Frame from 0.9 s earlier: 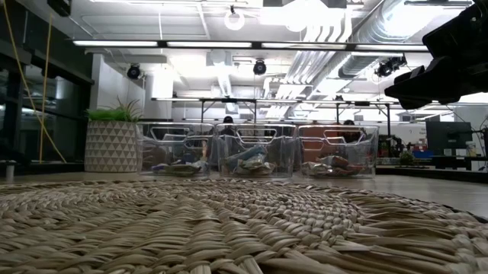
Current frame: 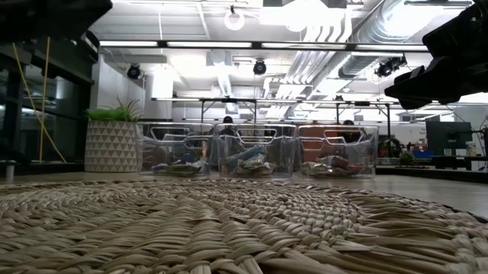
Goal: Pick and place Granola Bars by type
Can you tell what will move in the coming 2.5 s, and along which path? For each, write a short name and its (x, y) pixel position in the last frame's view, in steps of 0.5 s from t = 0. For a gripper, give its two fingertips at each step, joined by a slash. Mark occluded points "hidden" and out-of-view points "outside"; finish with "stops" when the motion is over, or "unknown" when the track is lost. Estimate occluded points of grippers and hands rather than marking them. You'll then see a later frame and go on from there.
robot's left gripper: (110, 8)/(110, 8) (121, 36)/(121, 36) (121, 66)/(121, 66) stops

